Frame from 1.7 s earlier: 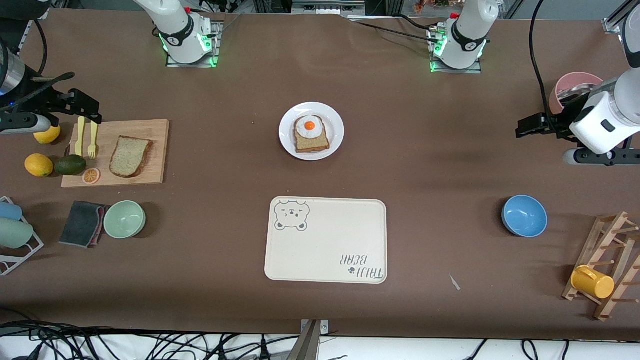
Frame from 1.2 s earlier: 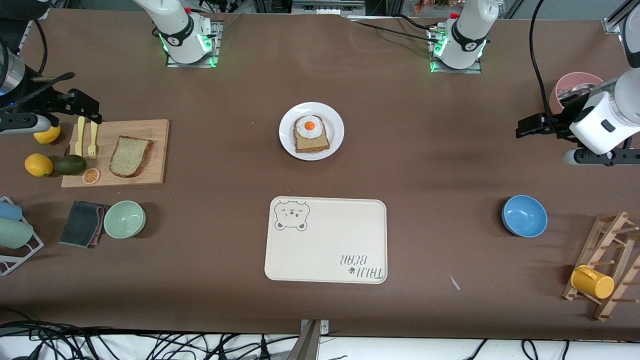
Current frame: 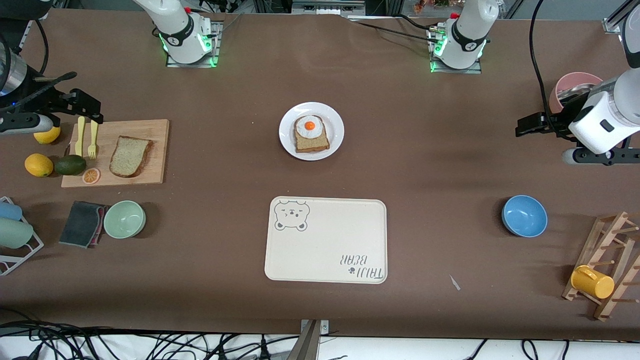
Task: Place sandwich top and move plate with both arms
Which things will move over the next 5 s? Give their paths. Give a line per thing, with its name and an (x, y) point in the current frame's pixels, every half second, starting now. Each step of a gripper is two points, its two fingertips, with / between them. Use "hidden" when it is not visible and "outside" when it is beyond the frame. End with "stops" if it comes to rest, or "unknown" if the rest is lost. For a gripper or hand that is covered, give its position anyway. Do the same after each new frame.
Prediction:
robot's right gripper: (60, 123)/(100, 121) (65, 124)/(105, 120) (67, 127)/(106, 123) (88, 142)/(123, 139) (96, 162)/(130, 161) (118, 161)/(144, 164) (131, 160)/(148, 163) (134, 159)/(145, 161) (134, 156)/(136, 156) (142, 154)/(143, 154) (203, 145)/(204, 145)

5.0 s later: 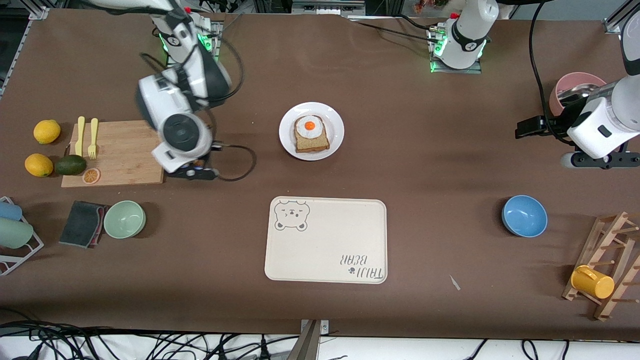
plain bread slice: hidden hidden (295, 125) (306, 123) stops
robot's left gripper: (517, 134)/(554, 135) (517, 134)/(554, 134) (517, 134)/(554, 134) (517, 134)/(554, 134) (516, 134)/(553, 134) (517, 136)/(553, 136) (509, 155)/(543, 155) (489, 160)/(522, 161) (450, 168)/(480, 171) (420, 173)/(447, 176) (388, 171)/(412, 173)
robot's right gripper: (197, 146)/(199, 146) (275, 128)/(276, 128) (309, 116)/(311, 116) (318, 122)/(320, 123) (309, 127)/(330, 134) (255, 138)/(286, 143) (173, 149)/(208, 148) (92, 144)/(129, 146) (60, 119)/(98, 121) stops

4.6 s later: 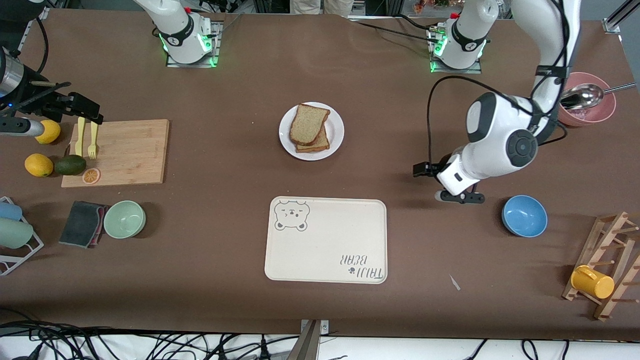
robot's left gripper: (414, 174)/(440, 177) (382, 167)/(405, 169) (356, 152)/(377, 152) (343, 142)/(361, 146) (336, 137)/(351, 143) (334, 132)/(347, 139) (332, 129)/(342, 135) (331, 126)/(339, 130) stops

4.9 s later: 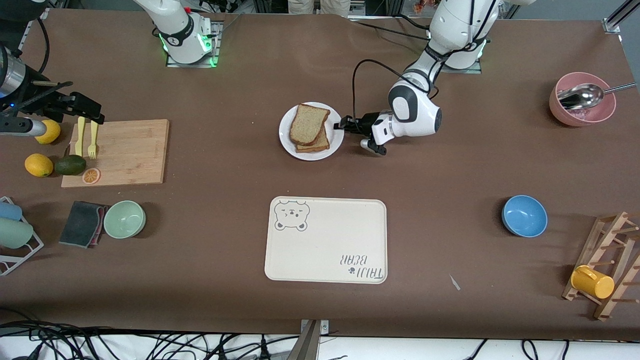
plain bread slice: (309, 124) (308, 124) (307, 123) (305, 123) (302, 127) (307, 148) (311, 176) (314, 205) (319, 218) (323, 229) (322, 230)
white round plate: (311, 131) (310, 131) (310, 130) (308, 130) (305, 133) (310, 153) (314, 180) (318, 208) (323, 221) (328, 232) (327, 233)
toast with fried egg: (311, 134) (310, 134) (310, 134) (308, 134) (305, 138) (310, 158) (315, 185) (320, 214) (325, 227) (329, 238) (328, 239)
robot's left gripper: (333, 126)/(336, 128) (333, 126)/(334, 127) (333, 125)/(333, 126) (332, 124)/(332, 124) (328, 128)/(329, 129) (332, 143)/(332, 143) (337, 168)/(337, 169) (340, 196)/(340, 196) (350, 215)/(350, 215) stops

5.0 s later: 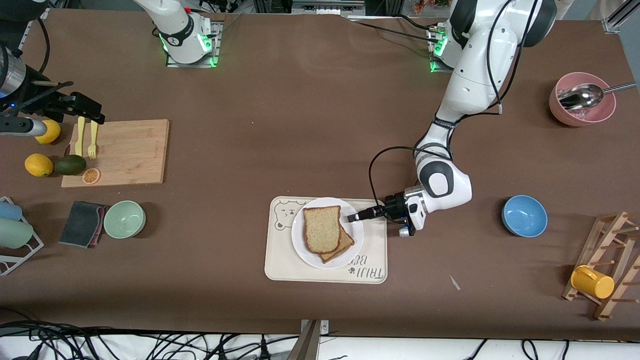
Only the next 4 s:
robot's left gripper: (347, 219)/(350, 219) (359, 222)/(366, 223) (382, 207)/(394, 211) (413, 182)/(431, 189) (444, 151)/(471, 158) (492, 136)/(526, 142) (518, 136)/(557, 141) stops

